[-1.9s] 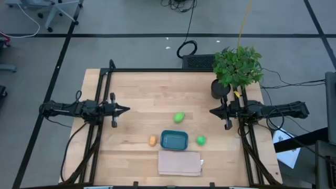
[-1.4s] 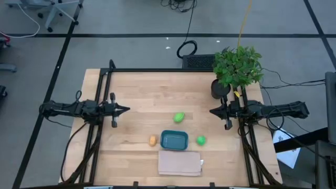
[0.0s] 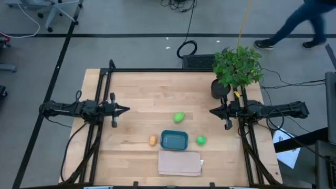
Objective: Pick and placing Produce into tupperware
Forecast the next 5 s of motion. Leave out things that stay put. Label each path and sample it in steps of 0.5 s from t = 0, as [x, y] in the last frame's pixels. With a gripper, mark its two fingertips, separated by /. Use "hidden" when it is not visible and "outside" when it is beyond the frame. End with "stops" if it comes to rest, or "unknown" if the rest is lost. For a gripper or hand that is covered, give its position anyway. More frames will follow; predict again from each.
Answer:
robot's right gripper: [210, 111]/[210, 111] [210, 111]/[210, 111] [210, 111]/[210, 111] [211, 109]/[211, 109] [206, 108]/[206, 106] [200, 112]/[200, 112] [188, 116]/[188, 116] [185, 110]/[185, 110] [178, 106]/[178, 106] stops

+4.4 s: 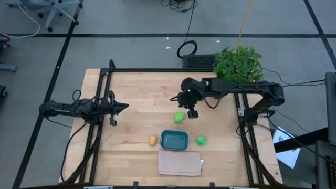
robot's right gripper: [179, 106]/[179, 106] [179, 106]/[179, 106] [177, 108]/[176, 104] [178, 112]/[176, 103] [177, 115]/[175, 106] [180, 118]/[176, 109] [180, 118]/[174, 110] [181, 121]/[174, 115] [179, 121]/[173, 115] stops

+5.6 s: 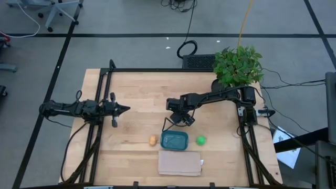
green lime: hidden hidden hidden hidden [169, 119] [167, 129] [169, 135] [167, 135] hidden hidden hidden
robot's right gripper: [179, 118]/[174, 113] [178, 117]/[173, 111] [173, 113]/[169, 106] [172, 114]/[169, 108] [169, 123]/[165, 116] [167, 133]/[163, 126] [168, 139]/[165, 132] [168, 141]/[165, 134] [169, 142]/[165, 135] [169, 143]/[165, 137] [169, 144]/[164, 138]

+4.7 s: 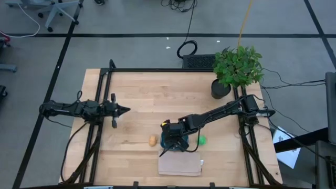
robot's right gripper: [169, 144]/[165, 138] [169, 144]/[165, 138] [169, 143]/[164, 138] [167, 141]/[163, 135] [165, 143]/[162, 137] [167, 144]/[164, 138] [167, 145]/[164, 137] [167, 144]/[163, 136] [168, 142]/[164, 133] [166, 137]/[163, 131] [165, 134]/[164, 134]

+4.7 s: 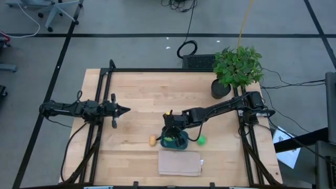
robot's left gripper: [130, 109]/[130, 110] [130, 109]/[130, 110] [130, 109]/[130, 110] [130, 109]/[130, 109] [130, 109]/[130, 109] [130, 109]/[130, 109] [130, 109]/[130, 109] [130, 109]/[130, 109] [130, 109]/[130, 109] [129, 105]/[129, 105] [134, 103]/[134, 103]
robot's right gripper: [165, 136]/[164, 133] [165, 134]/[165, 134] [165, 122]/[165, 122] [178, 102]/[178, 102] [198, 101]/[198, 101] [206, 100]/[206, 100] [208, 99]/[208, 99] [209, 101]/[209, 101] stops

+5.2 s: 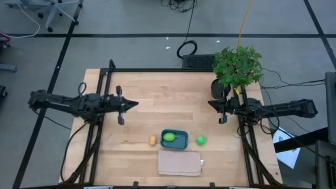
robot's left gripper: [139, 103]/[139, 103] [152, 108]/[152, 109] [153, 113]/[153, 113] [155, 114]/[155, 117] [154, 117]/[153, 120] [151, 120]/[150, 122] [154, 124]/[152, 126] [156, 125]/[154, 128] [158, 125]/[152, 132] [157, 128]/[150, 136] [157, 129]/[149, 135]

